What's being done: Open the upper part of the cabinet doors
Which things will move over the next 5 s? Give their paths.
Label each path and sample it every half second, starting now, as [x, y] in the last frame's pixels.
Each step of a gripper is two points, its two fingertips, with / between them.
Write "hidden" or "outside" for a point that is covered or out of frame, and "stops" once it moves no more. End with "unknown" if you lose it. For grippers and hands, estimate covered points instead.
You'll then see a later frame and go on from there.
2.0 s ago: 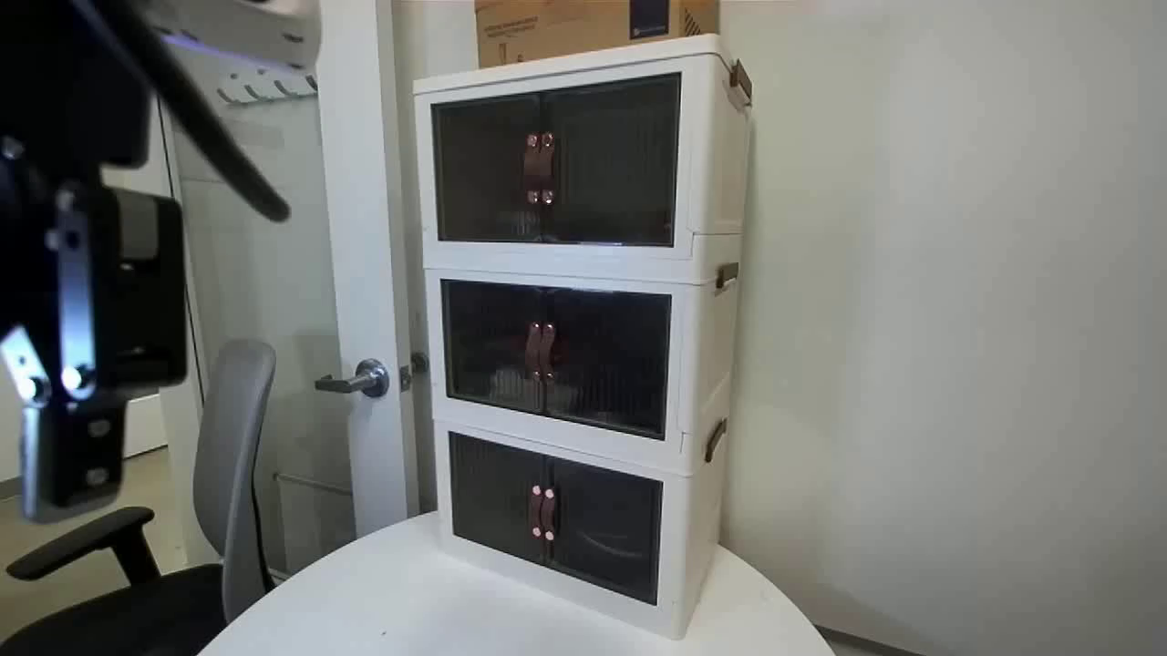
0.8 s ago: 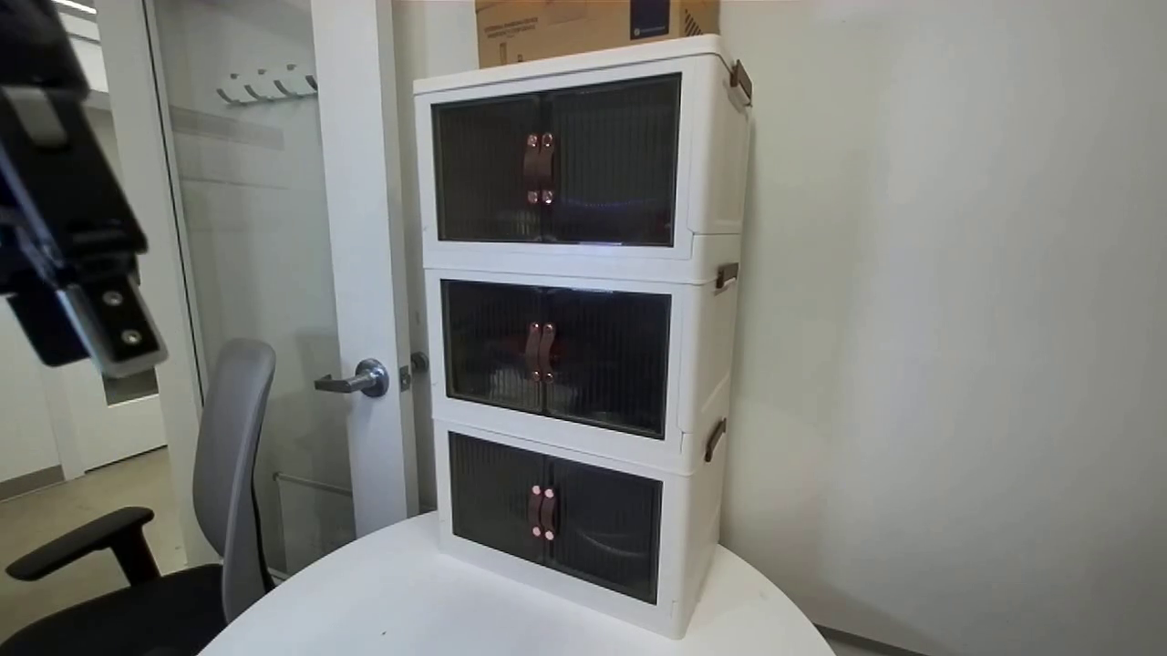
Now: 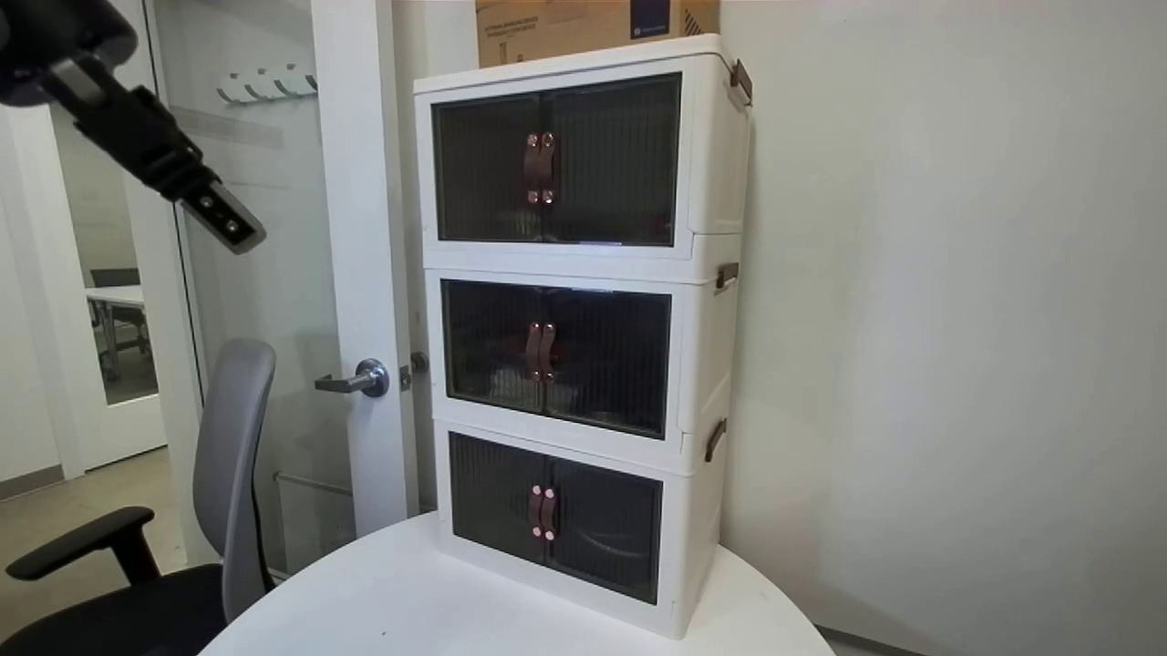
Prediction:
gripper: [258, 242]/[257, 238] [339, 189]/[349, 180] [386, 128]/[396, 121] [406, 106]/[415, 99] [405, 87]/[418, 84] [415, 137]/[425, 118] [489, 194]/[500, 163] [511, 198]/[519, 167] [514, 205]/[519, 176] [530, 197]/[531, 170] [529, 183]/[531, 162]

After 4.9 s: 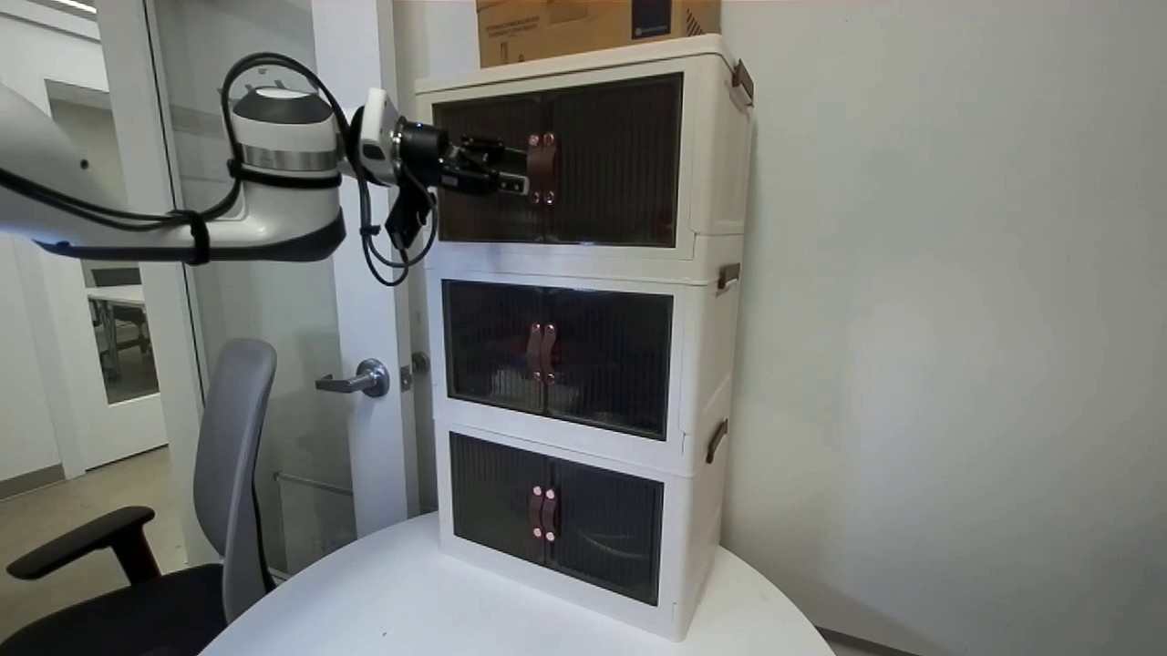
dark translucent cabinet door: [487, 169] [487, 169] [481, 168] [473, 166] [465, 165] [456, 164] [450, 162] [447, 162] [442, 162] stops
gripper: [528, 185]/[531, 162] [533, 182]/[537, 168] [522, 187]/[528, 176] [484, 185]/[495, 176] [450, 208]/[459, 189] [410, 232]/[410, 208] [420, 211]/[423, 197] [377, 207]/[392, 205] [305, 196]/[342, 210] [371, 162]/[393, 159] [371, 165]/[385, 159]

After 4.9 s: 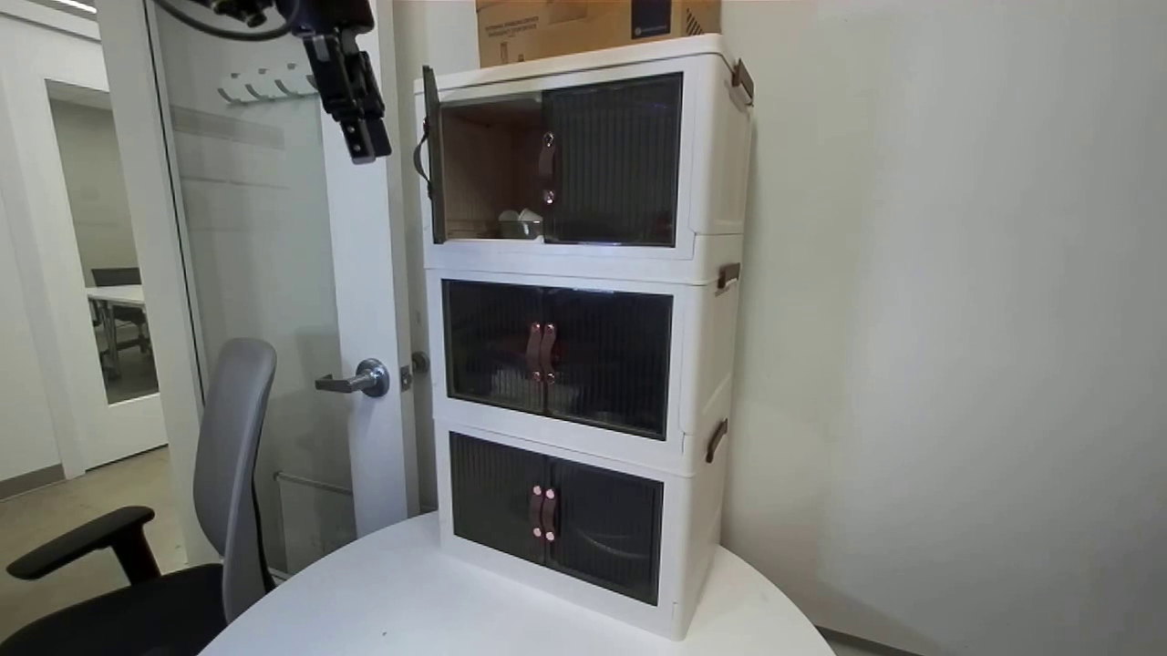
gripper: [370, 166]/[388, 160] [387, 164]/[378, 148] [341, 185]/[339, 155] [325, 186]/[327, 156] [250, 184]/[243, 153] [345, 181]/[324, 173] [546, 212]/[509, 200] [592, 211]/[550, 190] [564, 221]/[511, 192] [553, 194]/[491, 167] [555, 197]/[492, 170]

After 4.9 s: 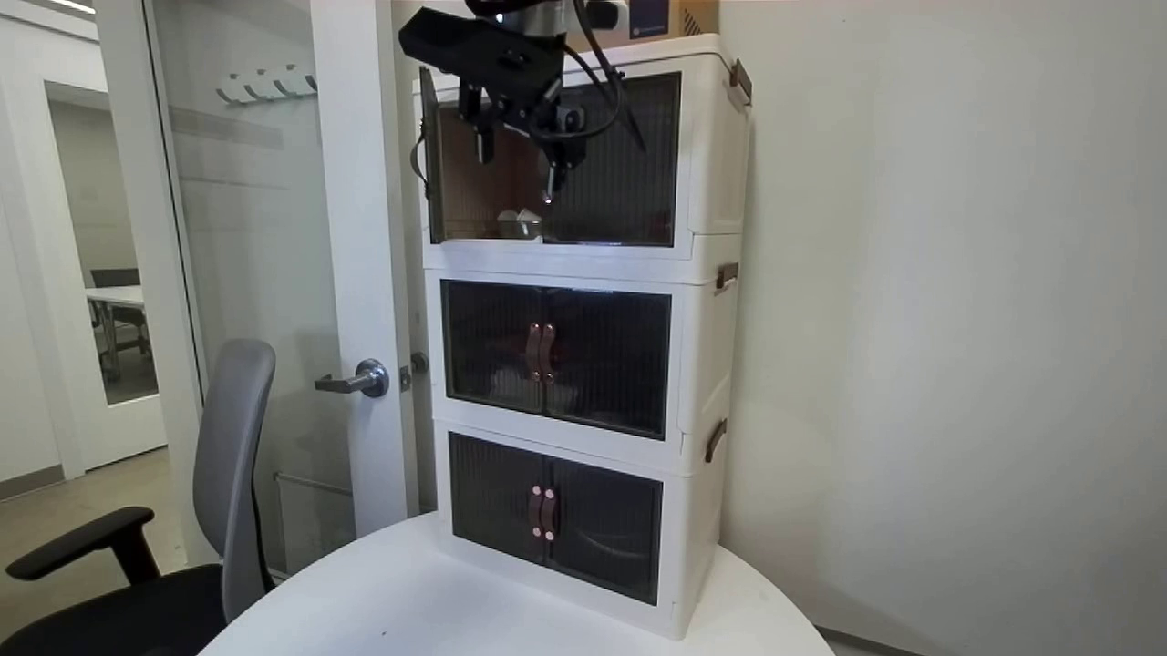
gripper: [555, 197]/[492, 170] [580, 174]/[516, 155] [589, 135]/[528, 116] [597, 148]/[537, 126] [581, 179]/[524, 153] [553, 182]/[498, 152] [580, 188]/[522, 162] [614, 213]/[553, 181] [607, 215]/[545, 178] [555, 194]/[496, 156] [563, 193]/[504, 156]

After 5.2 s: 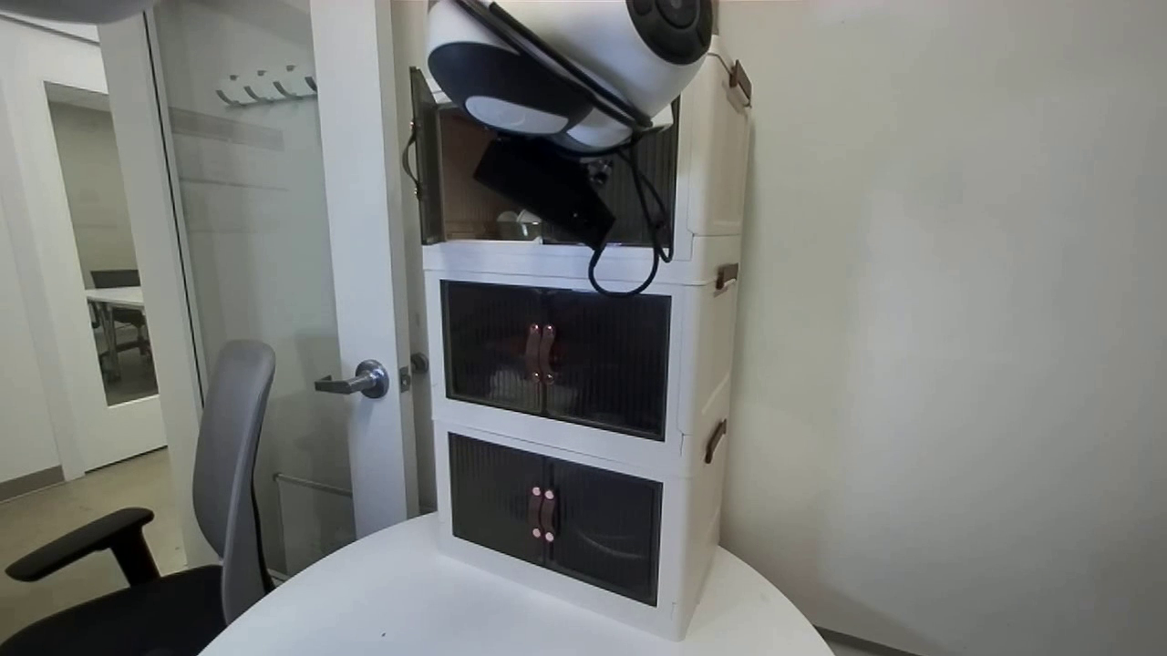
gripper: [563, 193]/[504, 156] [563, 193]/[504, 156] [563, 193]/[504, 156] [563, 193]/[504, 156] [537, 189]/[477, 156] [512, 170]/[451, 147] [552, 157]/[488, 138] [561, 181]/[499, 163] [553, 202]/[493, 185] [555, 189]/[494, 173] [547, 173]/[486, 154]

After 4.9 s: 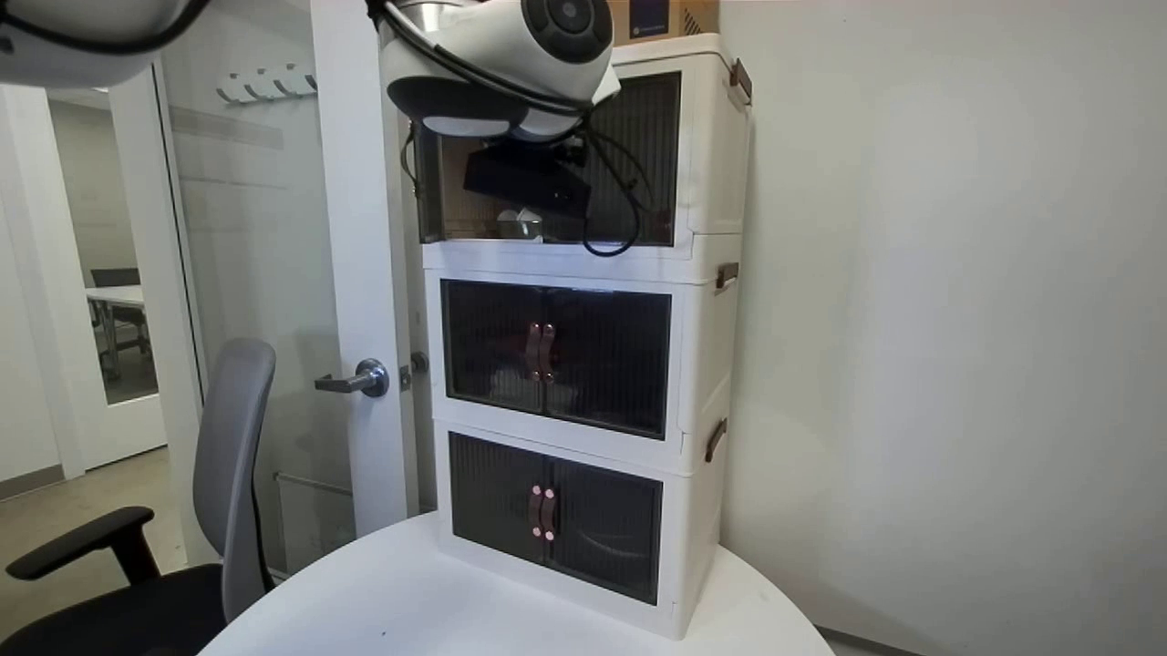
dark translucent cabinet door: [427, 160] [425, 160] [425, 160] [425, 160] [425, 160] [425, 160] [425, 160] [422, 160] [414, 160] [379, 160] [376, 162]
gripper: [549, 171]/[489, 154] [538, 179]/[481, 149] [539, 178]/[484, 140] [543, 182]/[490, 140] [536, 173]/[482, 130] [534, 166]/[475, 131] [562, 169]/[502, 141] [533, 182]/[473, 155] [496, 194]/[436, 164] [499, 189]/[437, 159] [573, 168]/[508, 151]

